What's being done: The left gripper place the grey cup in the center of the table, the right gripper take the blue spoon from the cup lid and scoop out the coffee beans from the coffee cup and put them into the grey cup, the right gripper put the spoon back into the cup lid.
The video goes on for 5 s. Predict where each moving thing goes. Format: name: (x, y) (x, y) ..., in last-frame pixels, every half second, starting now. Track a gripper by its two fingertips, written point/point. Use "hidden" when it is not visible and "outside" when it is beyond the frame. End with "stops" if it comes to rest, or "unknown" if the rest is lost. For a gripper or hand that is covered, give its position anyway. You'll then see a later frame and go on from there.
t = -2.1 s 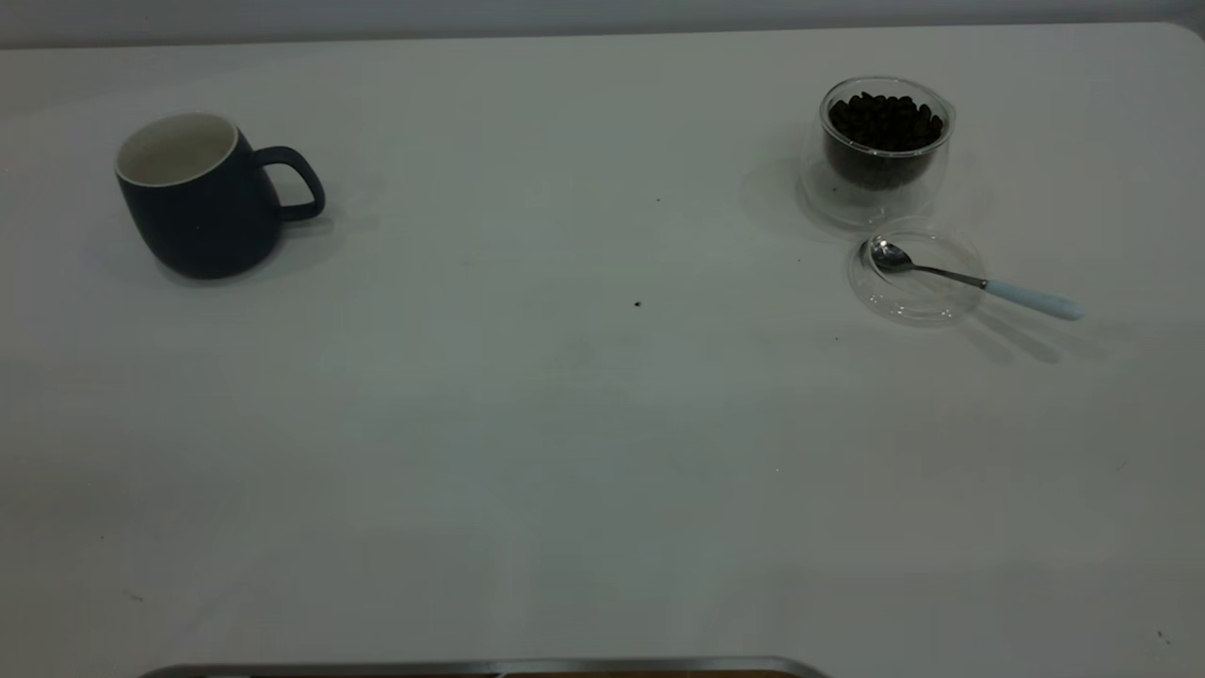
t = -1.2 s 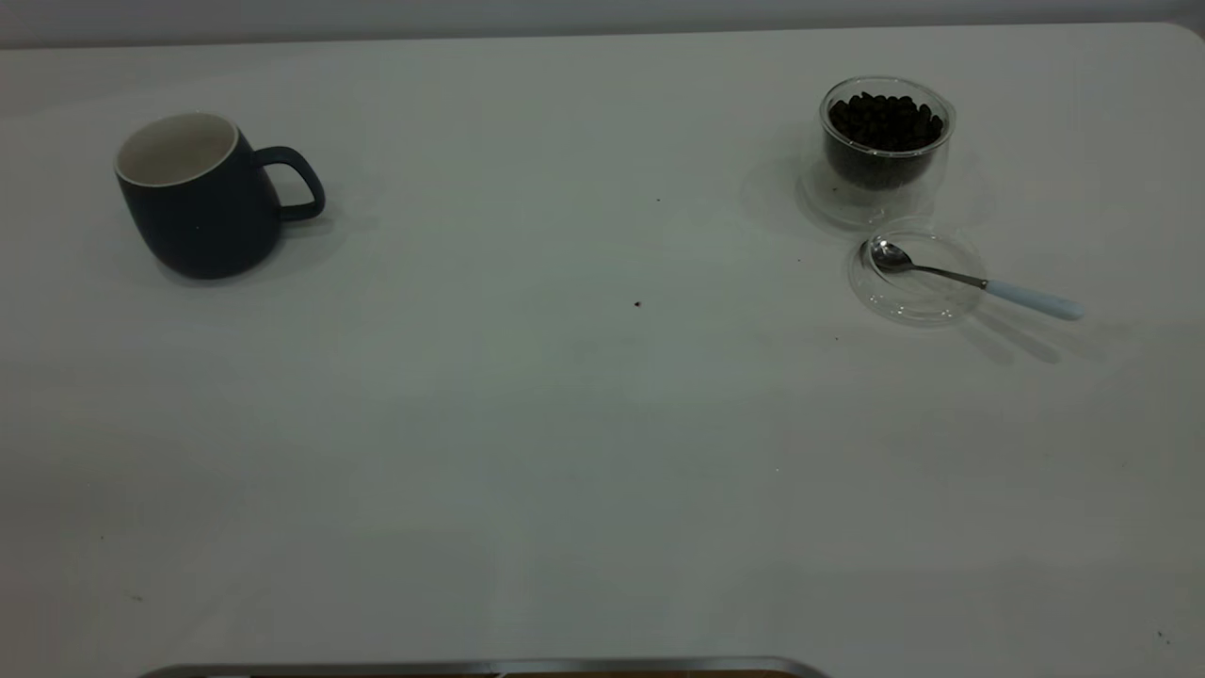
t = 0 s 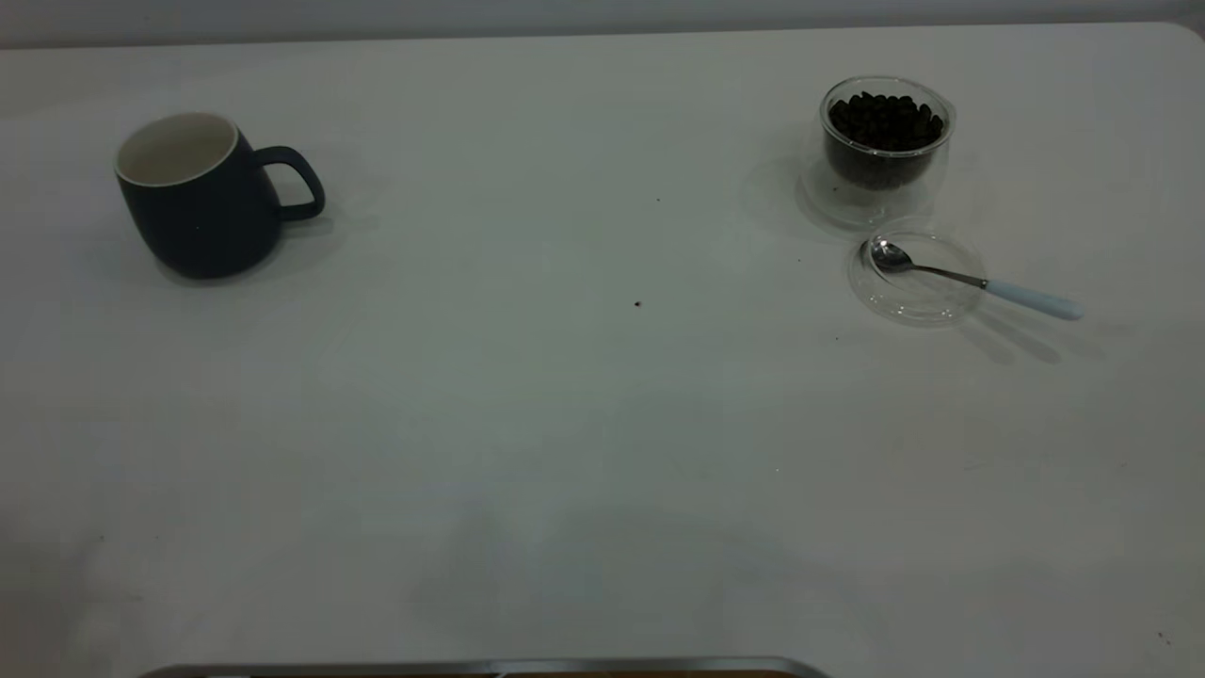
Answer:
dark grey mug: (211, 194) (211, 194) (211, 194) (235, 190) (274, 183) (317, 177) (428, 179) (546, 196) stops
robot's left gripper: outside outside outside outside/(2, 185) (85, 125)/(92, 190) (214, 114)/(215, 180) (335, 113)/(330, 181) (456, 153)/(452, 222) outside/(283, 76) outside outside

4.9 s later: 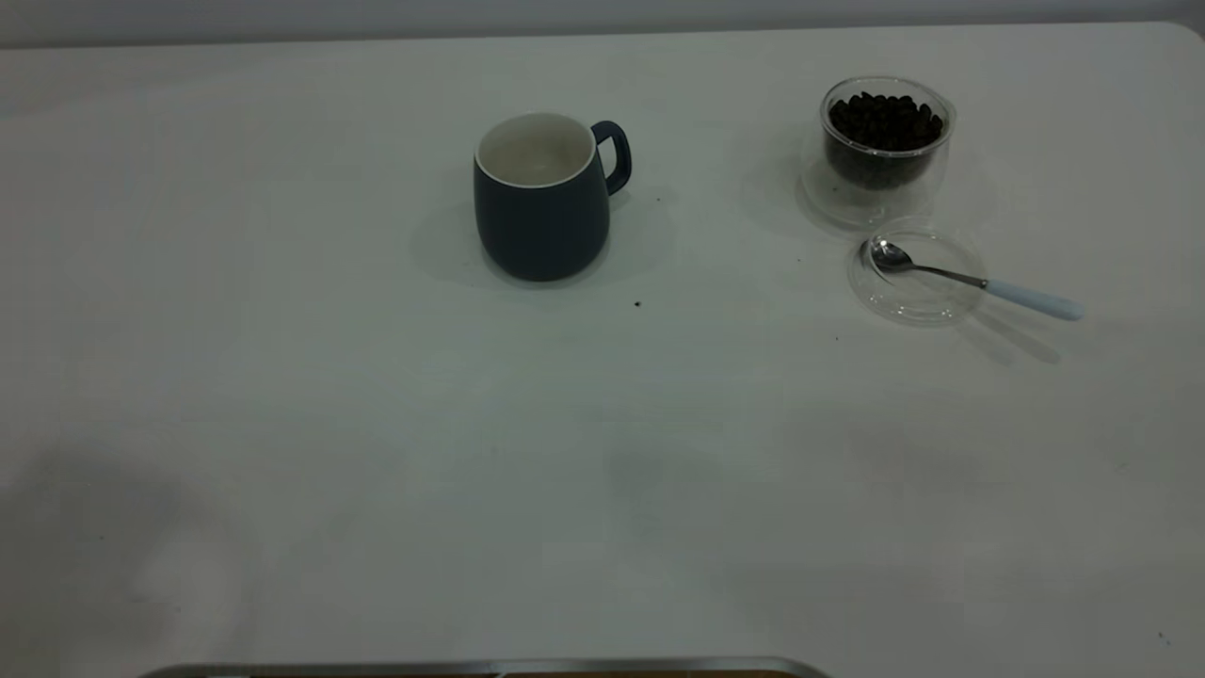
robot's right gripper: outside outside outside outside outside outside outside outside outside (1154, 113)/outside (1092, 227)/(1142, 301)

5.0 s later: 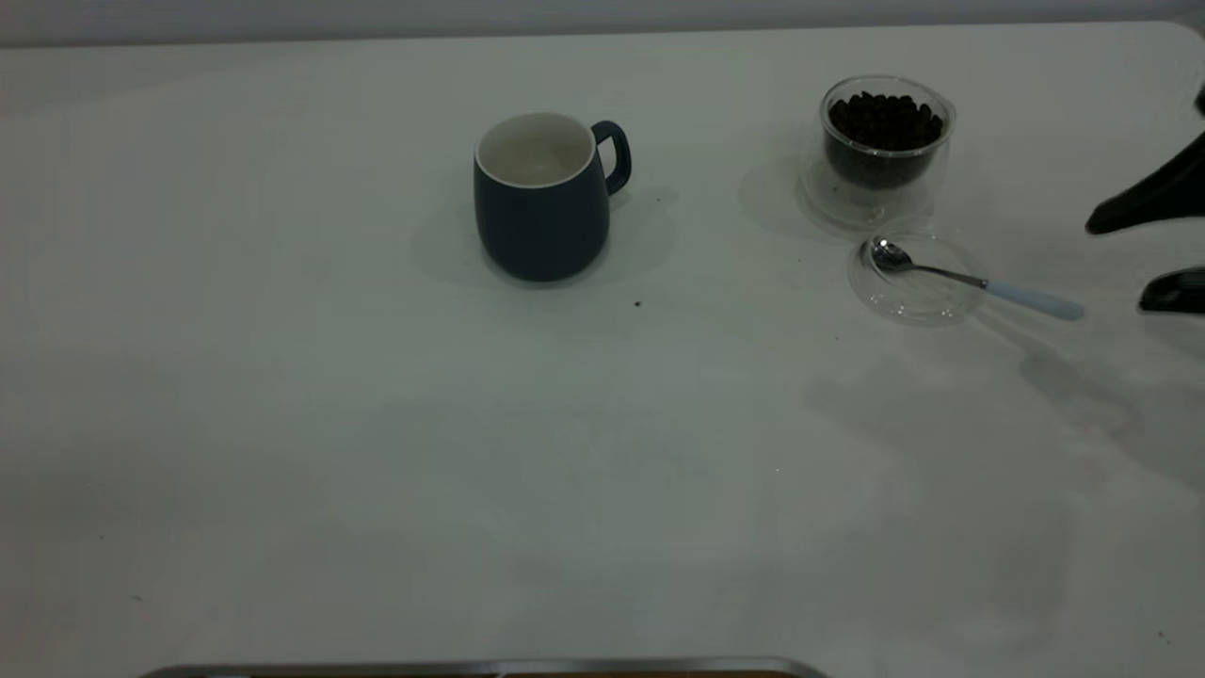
blue-handled spoon: (972, 281) (972, 281) (972, 281) (972, 281) (972, 280) (972, 279) (972, 277) (975, 262) (971, 252) stops
robot's right gripper: (1099, 217)/(1150, 291) (1057, 267)/(1101, 337) (1035, 287)/(1077, 354) (1015, 283)/(1052, 348) (1004, 260)/(1036, 326) (1007, 261)/(1034, 322) (1010, 252)/(1035, 314) (1014, 225)/(1038, 286) (1014, 224)/(1024, 258) (1018, 230)/(1025, 254) (1017, 243)/(1021, 256)

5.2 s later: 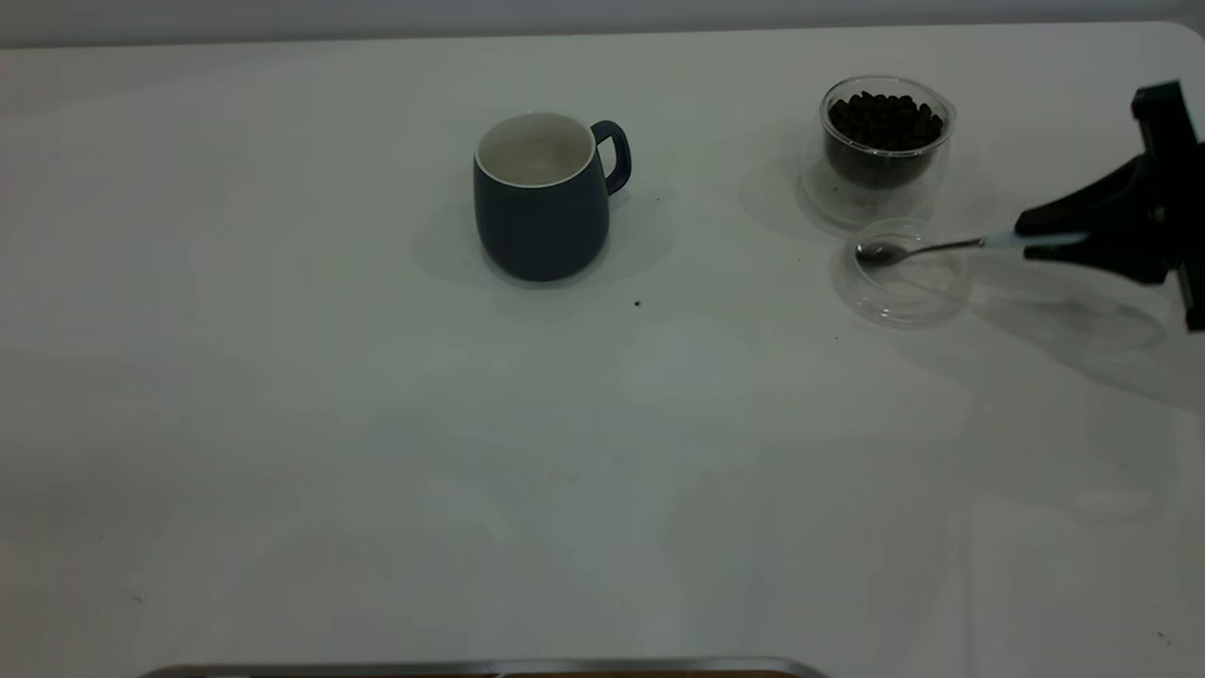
blue-handled spoon: (972, 245) (1033, 195) (1052, 83) (1019, 67) (976, 85) (962, 105) (952, 122) (962, 121) (955, 98) (961, 103) (900, 105)
robot's right gripper: (1024, 228)/(1028, 242) (1094, 181)/(1102, 193) (1116, 30)/(1123, 42) (1071, 44)/(1080, 52) (1017, 62)/(1028, 67) (1002, 80)/(1013, 86) (1008, 94)/(1016, 104) (1008, 107)/(1014, 119) (1005, 85)/(1009, 99) (1018, 78)/(1021, 93) (1022, 73)/(1023, 87)

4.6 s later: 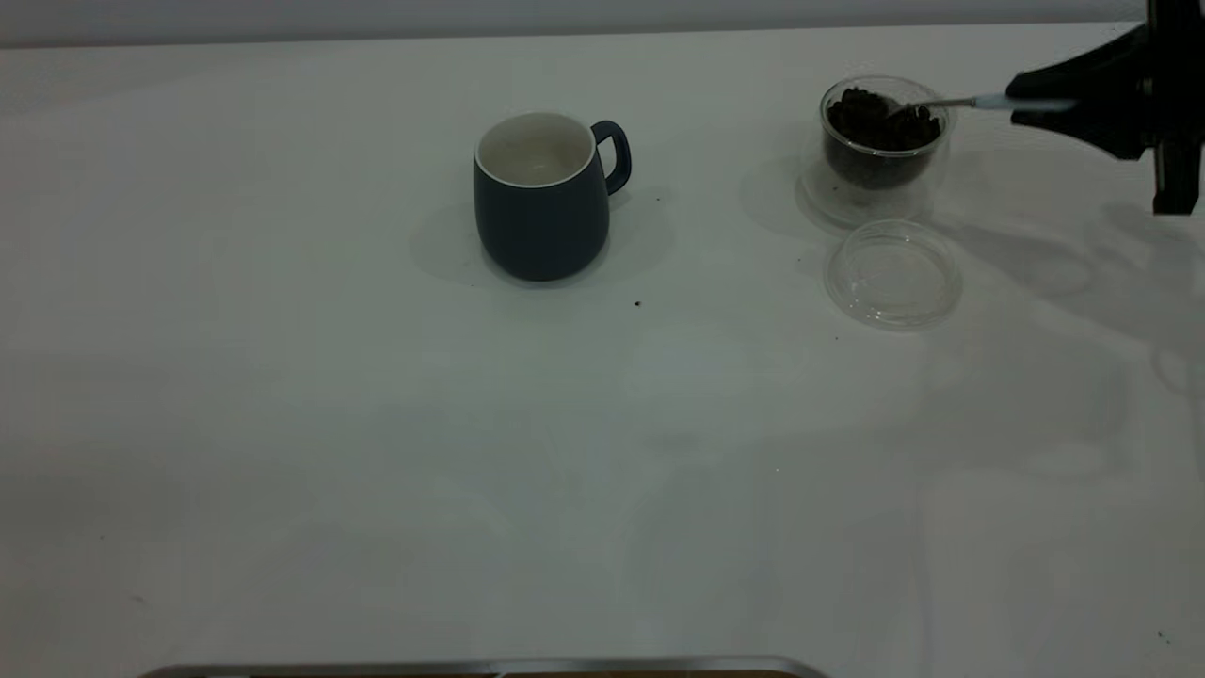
blue-handled spoon: (962, 104) (885, 105) (807, 106) (725, 103) (647, 91) (644, 99) (694, 90) (903, 130) (997, 198) (999, 241) (969, 269)
robot's right gripper: (1015, 93)/(1017, 107) (1022, 68)/(1022, 82) (928, 80)/(929, 94) (788, 84)/(791, 98) (696, 71)/(701, 83) (692, 84)/(699, 87) (755, 41)/(761, 48) (981, 94)/(986, 108) (1072, 185)/(1076, 199) (1054, 225)/(1058, 238) (1026, 263)/(1030, 276)

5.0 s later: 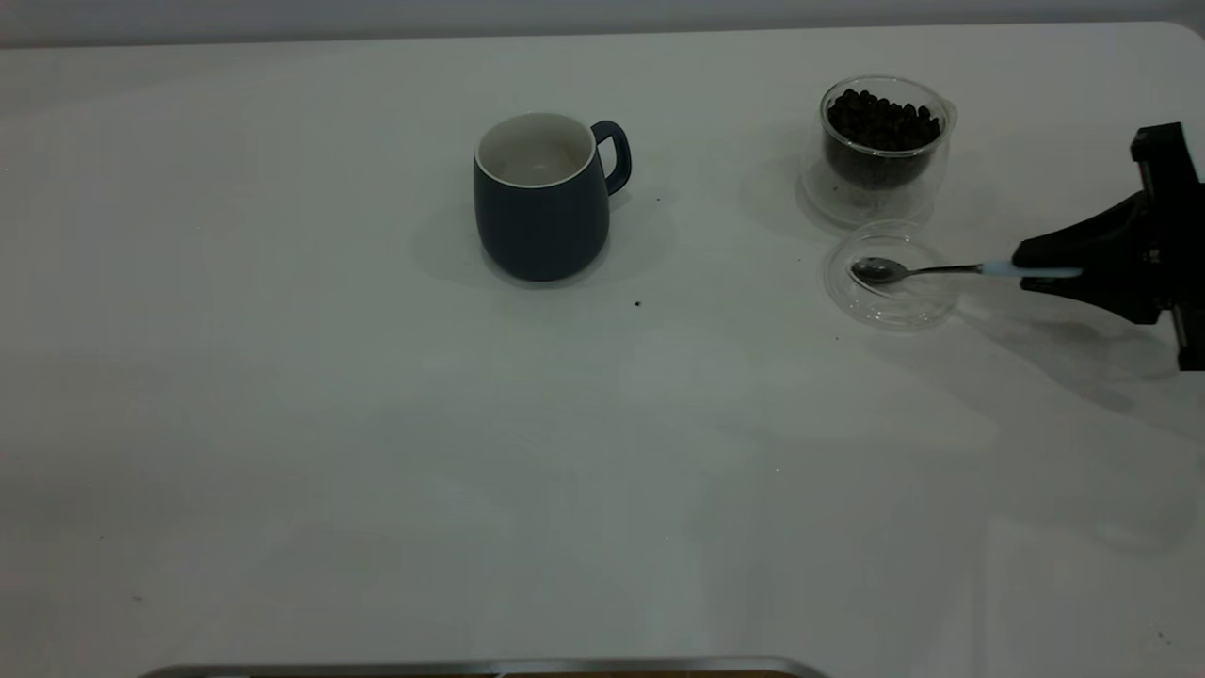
blue-handled spoon: (966, 271) (965, 269) (961, 265) (954, 262) (957, 276) (953, 279) stops
robot's right gripper: (1023, 263)/(1027, 275) (1021, 259)/(1025, 272) (1007, 260)/(1011, 272) (1006, 252)/(1011, 267) (1005, 253)/(1037, 316) (1092, 221)/(1148, 277) outside outside outside outside outside

